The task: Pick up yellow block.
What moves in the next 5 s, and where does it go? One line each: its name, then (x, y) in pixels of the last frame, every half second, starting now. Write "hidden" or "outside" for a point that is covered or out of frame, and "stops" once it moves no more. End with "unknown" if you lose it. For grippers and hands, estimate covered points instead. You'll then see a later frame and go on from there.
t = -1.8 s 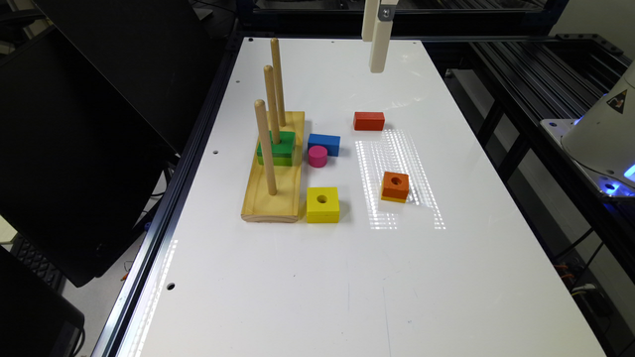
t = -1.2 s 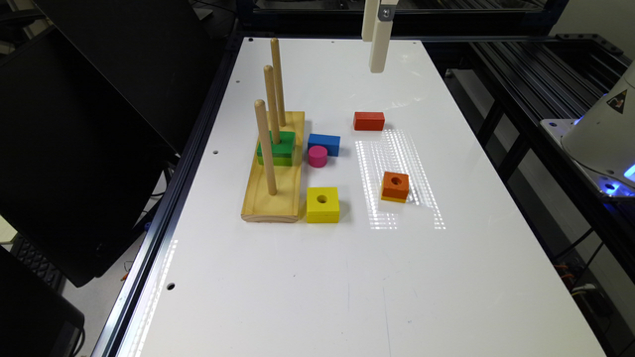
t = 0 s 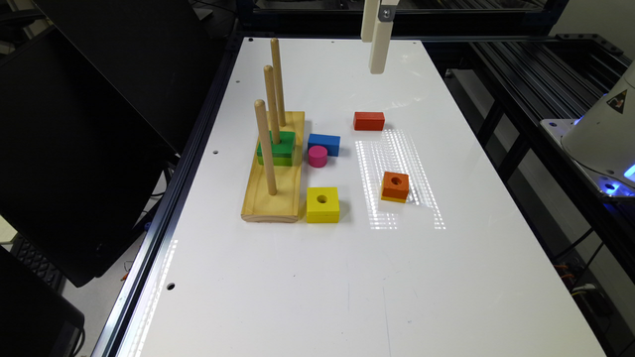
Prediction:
gripper: (371, 51) (354, 66) (342, 78) (343, 89) (334, 118) (335, 136) (331, 145) (331, 162) (330, 164) (330, 166) (325, 185)

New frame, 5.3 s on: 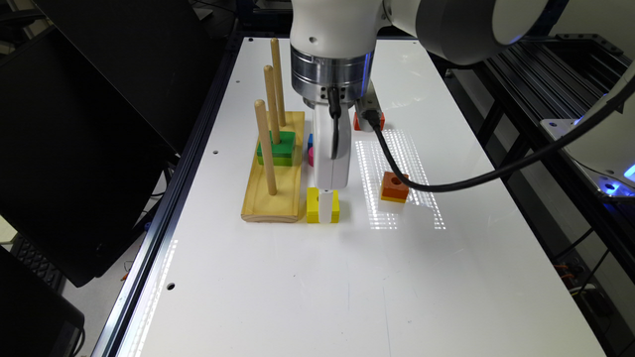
gripper: (325, 185) (325, 193) (325, 193) (323, 192) (324, 195) stops

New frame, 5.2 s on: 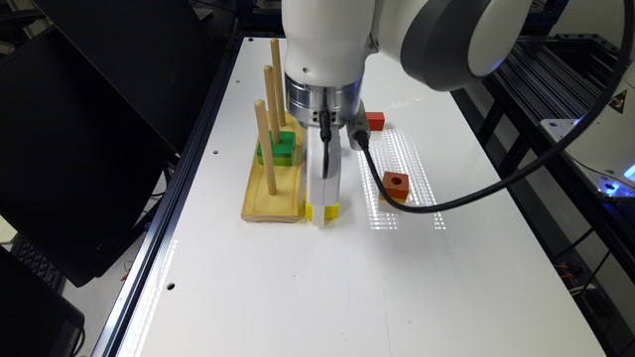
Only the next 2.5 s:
yellow block with a hole: (321, 201) (321, 185) (322, 168) (327, 139) (330, 107) (332, 84)
gripper: (320, 196) (319, 182) (319, 166) (320, 149) (324, 121) (330, 92)

